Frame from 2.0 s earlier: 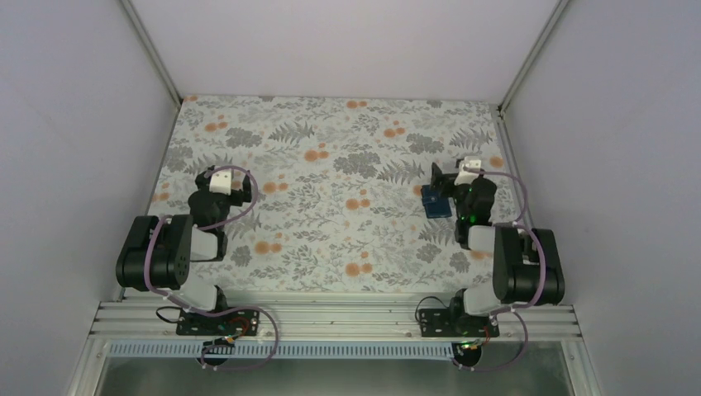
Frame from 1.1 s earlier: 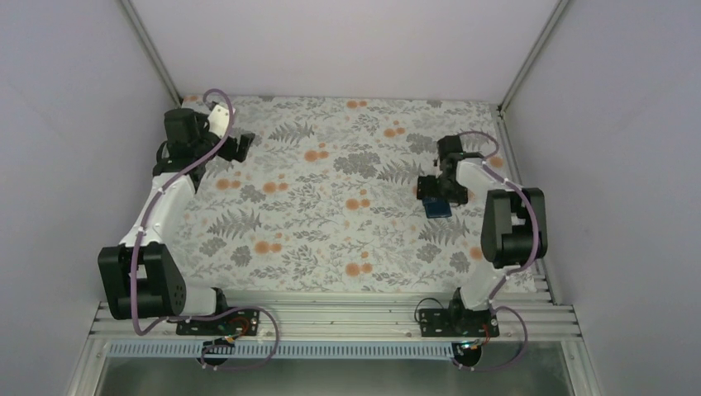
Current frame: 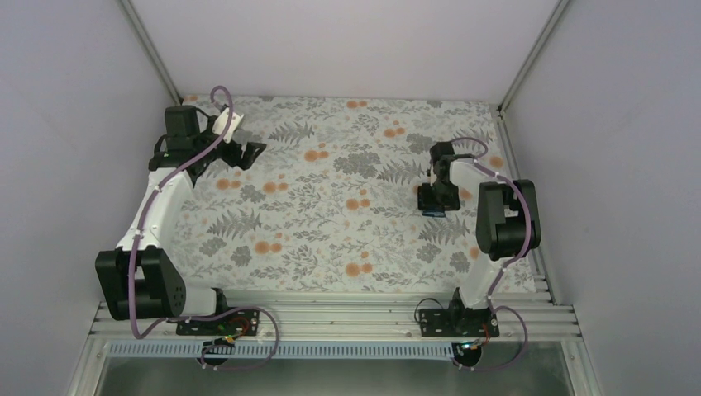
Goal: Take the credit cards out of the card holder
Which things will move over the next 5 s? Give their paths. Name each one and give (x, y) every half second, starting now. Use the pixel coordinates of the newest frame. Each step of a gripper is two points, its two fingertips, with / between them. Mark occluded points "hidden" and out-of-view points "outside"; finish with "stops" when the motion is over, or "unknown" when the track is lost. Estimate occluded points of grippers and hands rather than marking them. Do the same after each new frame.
blue card holder: (436, 200) (383, 185) (331, 169) (299, 161) (301, 165) (305, 178) (307, 182) (317, 153) (313, 145) stops
robot's left gripper: (238, 126)/(264, 146) (253, 122)/(275, 143) (286, 143)/(298, 163) (293, 155)/(296, 160) (290, 156)/(291, 158) (295, 167)/(295, 170) (295, 170)/(295, 173) (274, 124)/(291, 149) (290, 126)/(312, 150) (295, 132)/(309, 145) (292, 132)/(303, 142)
robot's right gripper: (423, 209)/(445, 210) (371, 190)/(391, 183) (310, 182)/(327, 165) (303, 182)/(319, 164) (307, 185)/(330, 152) (307, 177)/(315, 147) (308, 173)/(309, 172) (321, 145)/(323, 144) (320, 136)/(323, 135) (316, 134)/(320, 134) (313, 134)/(317, 133)

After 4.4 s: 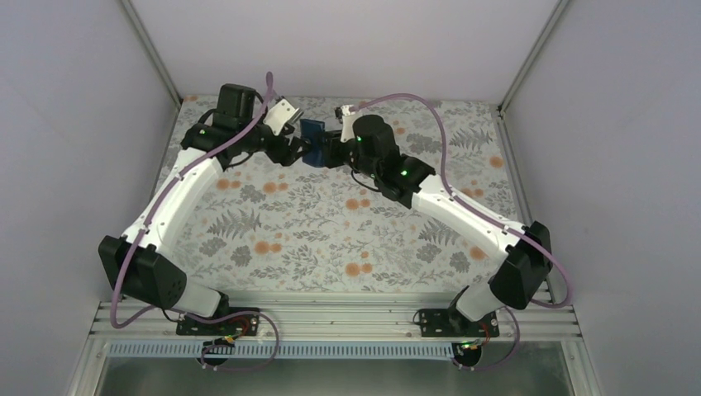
blue card holder: (312, 143) (310, 142) (308, 141) (308, 166) (310, 153) (312, 140) (314, 132) (315, 135) (315, 138) (313, 140) (297, 182)
robot's left gripper: (293, 130)/(310, 146) (294, 132)/(304, 143) (256, 117)/(270, 125) (267, 122)/(282, 159) (292, 169)/(293, 187) (298, 145)/(299, 149) (295, 126)/(296, 129) (294, 129)/(294, 133) (295, 130)/(295, 134) (295, 132)/(297, 144) (268, 134)/(276, 172)
robot's right gripper: (317, 135)/(320, 134) (314, 134)/(317, 133) (314, 133)/(317, 132) (311, 156)/(313, 153) (301, 185)/(303, 182) (315, 174)/(329, 140) (325, 158)/(333, 120) (320, 152)/(329, 122) (324, 161)/(325, 142) (325, 157)/(325, 154) (316, 189)/(318, 185)

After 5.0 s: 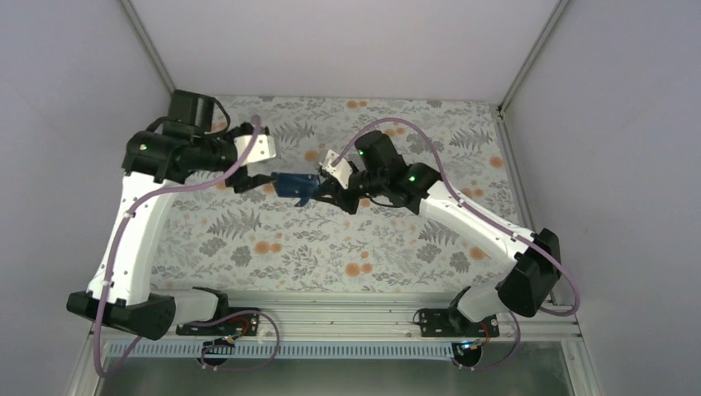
blue card holder: (296, 186) (295, 187) (303, 159) (306, 130) (309, 128) (312, 136) (317, 144) (320, 149) (317, 146) stops
robot's left gripper: (270, 144)/(276, 179) (280, 178)/(280, 188) (286, 161)/(287, 164) (289, 136)/(291, 139) (292, 135)/(294, 138) (295, 142)/(297, 145) (300, 151)/(301, 154) (303, 155)/(304, 158) (284, 129)/(303, 159) (293, 136)/(313, 169) (285, 128)/(306, 161)
robot's right gripper: (316, 194)/(318, 191) (313, 195)/(314, 190) (324, 179)/(339, 153) (318, 144)/(335, 124) (324, 147)/(336, 132) (324, 142)/(330, 130) (318, 155)/(321, 138) (318, 153)/(318, 152) (323, 141)/(323, 140) (318, 155)/(319, 155) (317, 160)/(318, 160)

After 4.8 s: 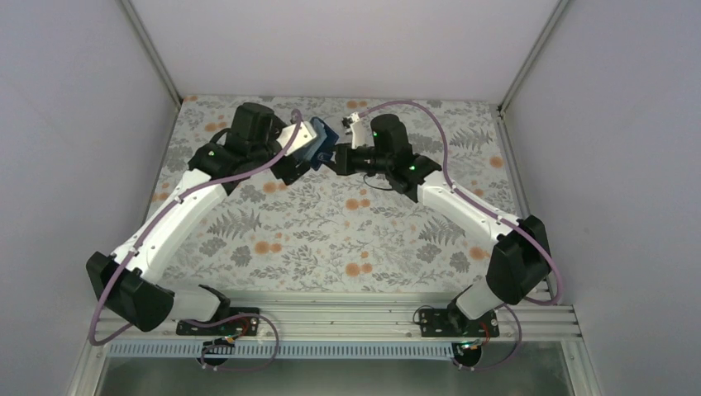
blue card holder: (318, 144) (312, 148) (307, 153) (307, 157) (310, 156) (310, 149) (307, 141) (299, 142) (298, 145) stops
robot's left gripper: (288, 130)/(310, 162) (280, 131)/(297, 157) (273, 134)/(286, 157) (269, 144)/(279, 165) (268, 146)/(284, 176) (281, 134)/(300, 168) (283, 125)/(303, 158) (274, 125)/(293, 161) (271, 127)/(288, 164) (265, 125)/(283, 163) (261, 123)/(279, 161)

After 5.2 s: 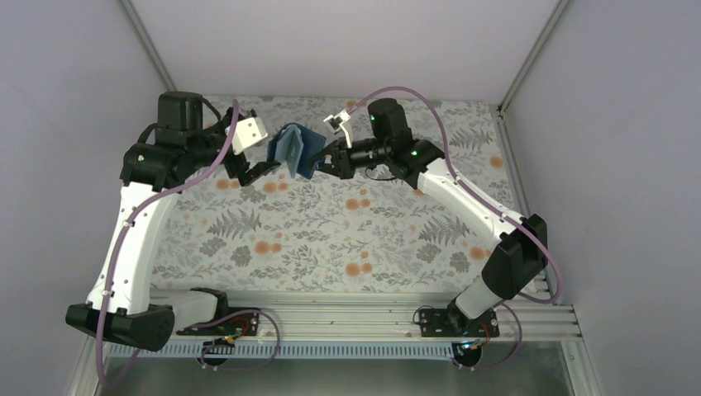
blue card holder: (297, 150) (298, 151) (302, 151) (302, 150) (304, 152) (306, 155) (305, 152) (317, 145) (329, 142) (312, 156) (300, 151)
dark grey credit card: hidden hidden hidden hidden hidden hidden (309, 159) (324, 155) (337, 153) (312, 164) (303, 158)
robot's left gripper: (260, 124)/(278, 163) (268, 120)/(285, 159) (277, 124)/(295, 160) (276, 126)/(296, 160) (289, 141)/(297, 159) (291, 149)/(291, 150) (286, 144)/(286, 144) (284, 146)/(285, 146) (274, 136)/(289, 157) (303, 160)/(311, 173) (263, 137)/(276, 149)
robot's right gripper: (307, 163)/(307, 163) (307, 164)/(308, 164) (307, 164)/(308, 163) (308, 163)/(309, 162) (309, 164)/(309, 164) (311, 169)/(311, 168) (314, 178)/(320, 160) (312, 152)/(313, 150) (356, 147)/(360, 146) (309, 160)/(312, 160) (308, 153)/(311, 152)

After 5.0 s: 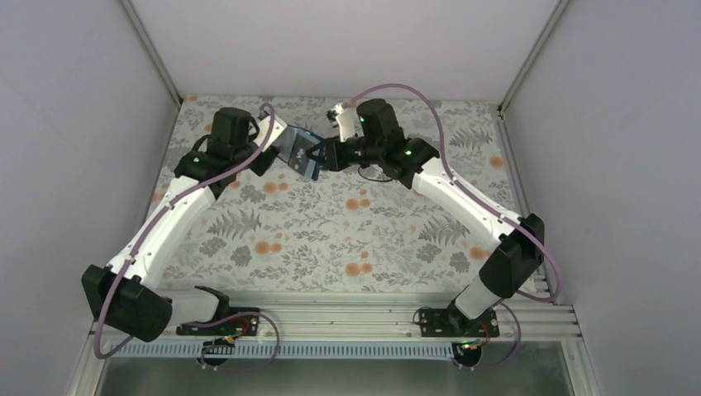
blue card holder: (299, 150) (297, 148) (301, 140) (292, 147) (291, 155) (291, 160) (292, 162) stops
dark grey credit card: (302, 158) (309, 155) (317, 144) hidden (290, 161) (290, 167) stops
robot's left gripper: (261, 136)/(275, 148) (244, 129)/(266, 148) (288, 161)/(294, 180) (294, 155)/(300, 164) (277, 150)/(284, 159) (282, 159)/(285, 168) stops
robot's right gripper: (308, 153)/(311, 152) (315, 149)/(318, 148) (316, 143)/(319, 142) (300, 149)/(303, 148) (296, 157)/(299, 155) (298, 163)/(299, 161) (299, 164)/(300, 162) (298, 174)/(300, 164) (304, 170)/(305, 165) stops

